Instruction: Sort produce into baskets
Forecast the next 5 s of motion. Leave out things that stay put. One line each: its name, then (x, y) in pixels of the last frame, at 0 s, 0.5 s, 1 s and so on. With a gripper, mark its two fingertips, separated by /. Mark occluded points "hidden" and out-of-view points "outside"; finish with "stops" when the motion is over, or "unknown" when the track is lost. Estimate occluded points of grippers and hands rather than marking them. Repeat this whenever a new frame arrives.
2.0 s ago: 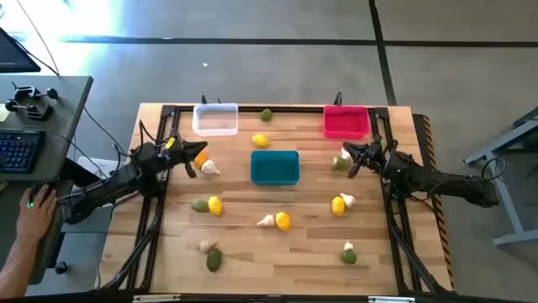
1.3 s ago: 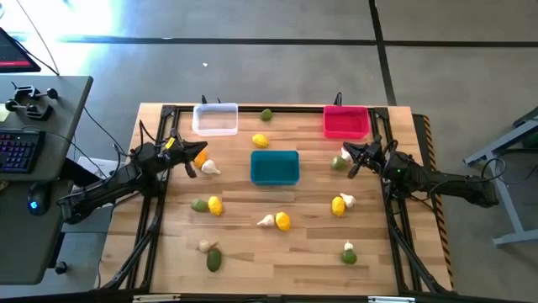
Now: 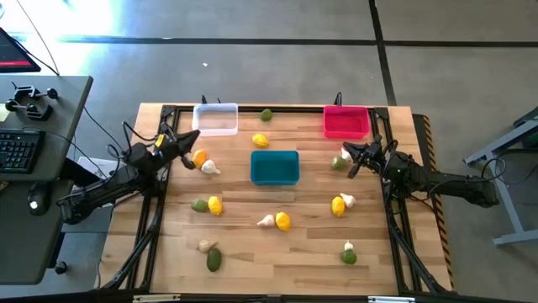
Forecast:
white garlic bulb: (266, 221) (266, 221) (266, 221) (266, 221) (266, 221) (266, 221) (266, 220) (268, 181) (269, 173) (268, 175) (268, 178)
robot's left gripper: (200, 131)/(200, 131) (218, 158)/(218, 158) (234, 185)/(234, 185) (243, 208)/(240, 213) (262, 205)/(260, 218) (273, 211)/(274, 226) (269, 215)/(269, 225) (271, 181)/(272, 185) (271, 160)/(271, 164) (271, 167)/(272, 176) (277, 163)/(278, 168)

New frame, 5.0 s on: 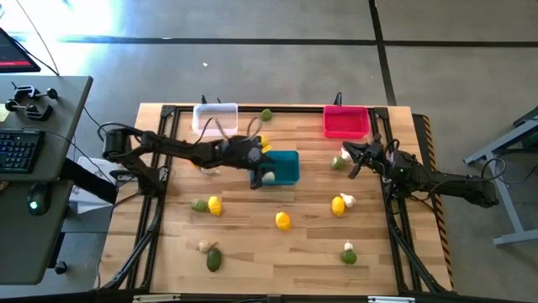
robot's left gripper: (277, 163)/(278, 168) (266, 166)/(266, 166) stops
robot's right gripper: (343, 143)/(343, 143) (338, 153)/(339, 151) (335, 165)/(343, 157) (332, 165)/(341, 157) (330, 168)/(338, 161) (329, 168)/(332, 165) (328, 160)/(329, 159) (326, 168)/(336, 161) (325, 171)/(331, 167) (331, 136)/(336, 133) (342, 124)/(347, 122)

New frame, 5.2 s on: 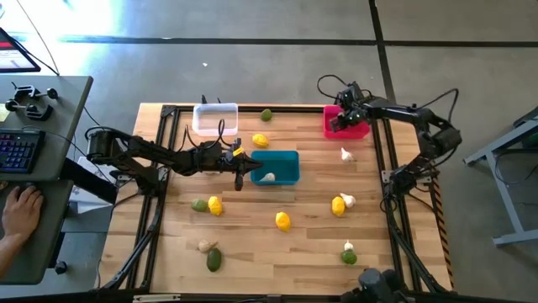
robot's left gripper: (263, 165)/(263, 165) (258, 169)/(258, 169) (241, 169)/(241, 169) (232, 174)/(232, 174) (229, 172)/(229, 176) (225, 173)/(224, 181) (227, 172)/(225, 183) (220, 167)/(217, 177) (215, 169)/(213, 175) (213, 171)/(213, 171) (225, 170)/(225, 171)
robot's right gripper: (338, 123)/(345, 121) (338, 112)/(345, 107) (331, 127)/(331, 127) (324, 143)/(324, 143) (321, 144)/(321, 144) (309, 145)/(309, 145) (302, 136)/(302, 136) stops

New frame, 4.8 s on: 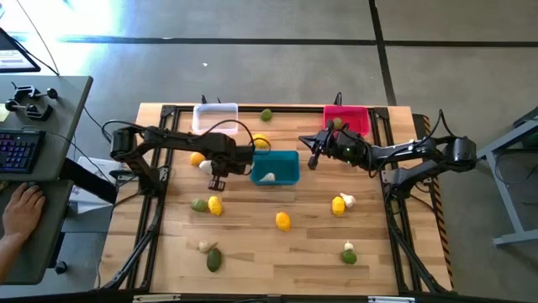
white garlic bulb: (208, 167) (207, 167) hidden hidden hidden (213, 171) (232, 172) (258, 173) (266, 171) stops
small orange fruit: hidden hidden hidden hidden hidden hidden hidden hidden hidden (472, 237) (453, 248)
robot's left gripper: (222, 172)/(222, 172) (222, 170)/(219, 176) (217, 171)/(211, 179) (211, 168)/(204, 176) (206, 171)/(203, 174) (219, 176)/(219, 176) (250, 175)/(250, 175) (272, 173)/(272, 173) (275, 170)/(275, 170) (275, 168)/(275, 168) (276, 159)/(276, 166)

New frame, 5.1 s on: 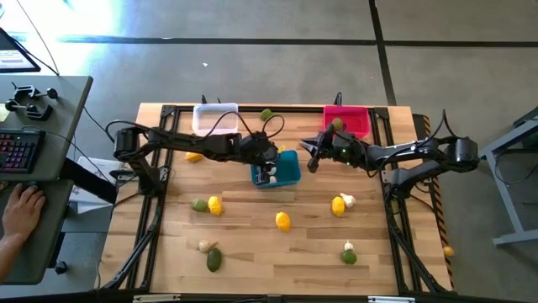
yellow lemon: hidden (261, 141) (261, 141) (261, 141) (261, 141) (261, 141) (261, 140) (261, 140) (261, 140) (252, 128) (228, 115)
small orange fruit: (448, 251) (475, 272) (501, 278) (514, 269) (512, 258) (508, 251) stops
robot's left gripper: (278, 159)/(278, 166) (272, 162)/(272, 162) (260, 154)/(260, 154) (246, 136)/(246, 136) (246, 133)/(247, 139) (251, 134)/(252, 143) (256, 132)/(255, 144) (260, 133)/(259, 145) (259, 136)/(257, 145) (255, 121)/(256, 127) (220, 115)/(224, 118)
robot's right gripper: (299, 144)/(301, 141) (309, 173)/(313, 164) (315, 173)/(321, 163) (304, 156)/(306, 152) (303, 158)/(304, 157) (304, 157)/(304, 157) stops

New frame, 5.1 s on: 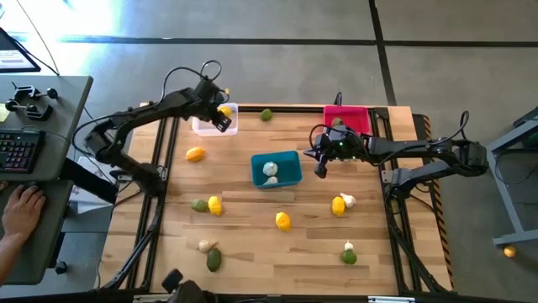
green avocado: (199, 205) (199, 205) (199, 205) (199, 205) (199, 205) hidden hidden hidden hidden hidden (227, 186)
yellow lemon: (215, 205) (215, 205) (215, 205) (215, 205) (215, 205) (215, 205) (215, 205) (215, 205) (215, 205) (222, 204) (230, 203)
robot's left gripper: (219, 115)/(223, 118) (222, 116)/(227, 119) (224, 111)/(231, 117) (238, 128)/(240, 131) (230, 171)/(230, 172) (206, 202)/(206, 208) (200, 198)/(202, 211) (198, 199)/(199, 212) (199, 204)/(199, 211) (214, 199)/(215, 205) (247, 171)/(247, 176)

